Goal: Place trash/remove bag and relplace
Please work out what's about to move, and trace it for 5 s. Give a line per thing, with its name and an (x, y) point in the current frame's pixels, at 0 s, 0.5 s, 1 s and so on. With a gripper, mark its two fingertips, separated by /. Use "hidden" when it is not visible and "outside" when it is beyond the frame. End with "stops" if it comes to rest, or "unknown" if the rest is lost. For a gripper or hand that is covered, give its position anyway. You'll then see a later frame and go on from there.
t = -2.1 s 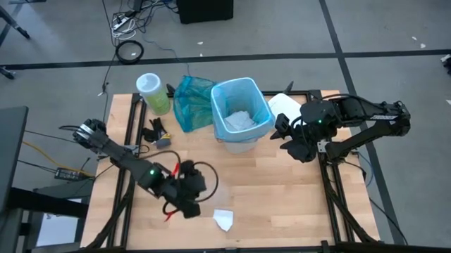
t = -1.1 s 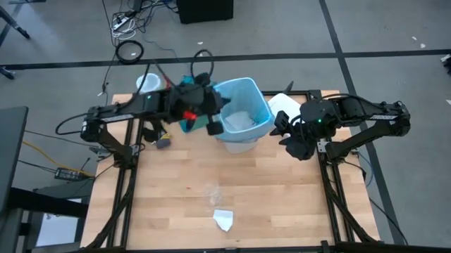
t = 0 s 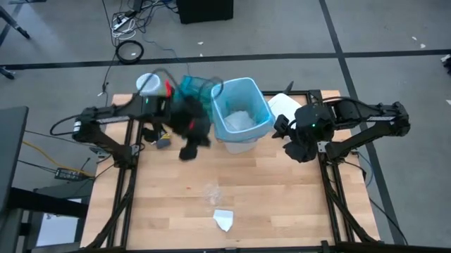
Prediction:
robot's left gripper: (210, 145)/(209, 148) (205, 183)/(204, 187) (205, 197)/(203, 201) (211, 190)/(209, 196) (211, 190)/(211, 195) (218, 184)/(218, 184) (221, 172)/(221, 173) (209, 171)/(209, 172) (198, 166)/(198, 167) (194, 164)/(194, 165) (194, 164)/(194, 165)
robot's right gripper: (276, 149)/(275, 135) (271, 156)/(270, 143) (269, 156)/(270, 143) (270, 158)/(272, 145) (271, 161)/(273, 148) (271, 161)/(273, 149) (265, 161)/(266, 148) (239, 178)/(237, 164) (217, 190)/(217, 177) (215, 195)/(216, 183) (227, 188)/(227, 187)

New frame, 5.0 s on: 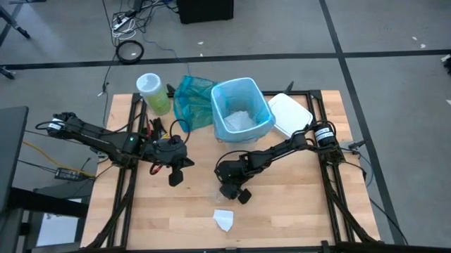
crumpled clear plastic: (220, 193) (224, 190) (225, 189) (224, 189) (224, 188) (224, 188) (224, 188) (226, 189) (230, 189) stops
robot's right gripper: (227, 188)/(227, 187) (229, 179)/(229, 179) (235, 171)/(235, 171) (228, 184)/(230, 174) (225, 177)/(227, 168) (227, 177)/(229, 169) (227, 179)/(228, 171) (235, 178)/(235, 178) (253, 186)/(253, 186) (245, 194)/(245, 188) (250, 201)/(249, 190)

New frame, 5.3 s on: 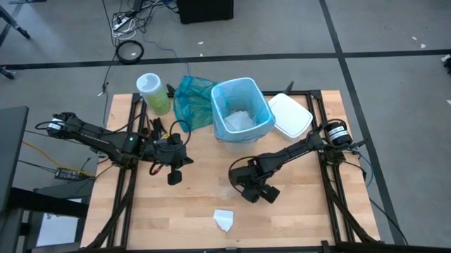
white bin with blue liner: (242, 115) (242, 115) (242, 115) (241, 111) (245, 120) (250, 133) (252, 137) (249, 128) (254, 126) (259, 124) (260, 124)
robot's left gripper: (193, 162)/(193, 163) (193, 162)/(193, 162) (194, 161)/(194, 162) (197, 160)/(197, 161) (197, 160)/(198, 161) (199, 159)/(199, 159) (200, 158)/(200, 158) (201, 157)/(201, 157) (201, 157)/(201, 158) (206, 180)/(205, 183) (220, 185)/(219, 189)
robot's right gripper: (251, 197)/(251, 188) (252, 190)/(252, 189) (234, 184)/(234, 184) (216, 136)/(216, 136) (232, 106)/(232, 105) (241, 132)/(241, 118) (251, 163)/(247, 149) (254, 126)/(254, 114) (259, 123)/(259, 111) (292, 154)/(291, 142) (308, 159)/(309, 149)

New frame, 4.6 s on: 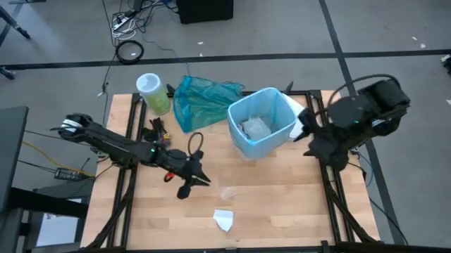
crumpled clear plastic: (228, 193) (228, 193) (228, 193) (229, 192) (231, 190) (239, 174) (252, 143) (259, 108) (256, 125) (256, 127) (255, 129)
robot's left gripper: (210, 182)/(209, 186) (221, 186)/(220, 190) (229, 192)/(227, 196) (227, 190)/(226, 194) (232, 186)/(232, 186) (238, 173)/(238, 173) (247, 143)/(247, 143) (253, 106)/(253, 107) (256, 115)/(256, 121) (223, 174)/(222, 178) (214, 212)/(213, 216)
robot's right gripper: (297, 152)/(296, 141) (309, 161)/(310, 151) (308, 167)/(309, 157) (308, 165)/(308, 156) (311, 163)/(310, 154) (312, 161)/(311, 151) (311, 156)/(309, 145) (309, 153)/(308, 142) (309, 153)/(308, 142) (308, 159)/(307, 148) (309, 165)/(308, 155)

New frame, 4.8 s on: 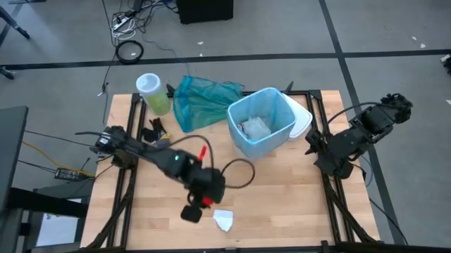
folded white paper: (223, 219) (223, 219) (223, 219) (223, 219) (223, 219) (224, 220) (227, 204) (232, 177) (240, 150) (250, 122) (256, 111)
robot's left gripper: (211, 203)/(209, 207) (218, 214)/(217, 218) (224, 208)/(223, 214) (222, 205)/(221, 213) (218, 206)/(218, 214) (222, 213)/(222, 218) (223, 215)/(223, 215) (226, 182)/(226, 182) (225, 119)/(225, 119) (235, 94)/(235, 94) (249, 107)/(249, 107)
robot's right gripper: (308, 165)/(307, 154) (310, 165)/(308, 154) (309, 165)/(308, 155) (308, 167)/(307, 156) (308, 167)/(306, 157) (308, 167)/(306, 156) (307, 166)/(306, 155) (310, 166)/(307, 155) (306, 159)/(304, 148) (302, 152)/(302, 141) (299, 144)/(300, 132)

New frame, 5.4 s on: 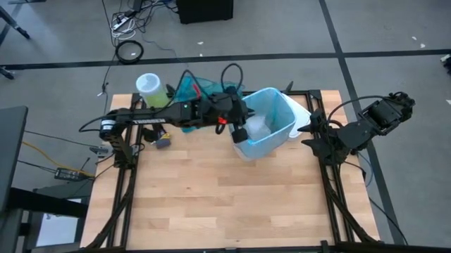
white bin with blue liner: (260, 124) (260, 124) (255, 121) (250, 118) (245, 115) (245, 115) (244, 114) (243, 114) (241, 116) (236, 114) (232, 110)
crumpled clear plastic: (255, 129) (255, 129) (251, 126) (247, 123) (243, 120) (243, 119) (243, 119) (242, 119) (238, 121) (233, 119) (228, 113)
folded white paper: (254, 123) (249, 132) (246, 130) (242, 127) (239, 125) (239, 125) (238, 124) (237, 124) (234, 127) (229, 123) (224, 116)
robot's left gripper: (254, 111)/(255, 115) (250, 85)/(252, 90) (217, 94)/(218, 96) (201, 95)/(202, 97) (196, 97)/(197, 99) (185, 89)/(186, 90) (210, 122)/(210, 124) (222, 151)/(223, 152) (226, 152)/(227, 153) (221, 142)/(222, 142) (206, 156)/(207, 156)
robot's right gripper: (298, 138)/(300, 127) (307, 98)/(311, 94) (311, 97)/(311, 97) (296, 109)/(296, 109) (270, 114)/(270, 114) (286, 111)/(286, 111) (297, 96)/(297, 96) (288, 85)/(288, 85) (275, 92)/(275, 92) (269, 103)/(269, 103) (283, 103)/(283, 103)

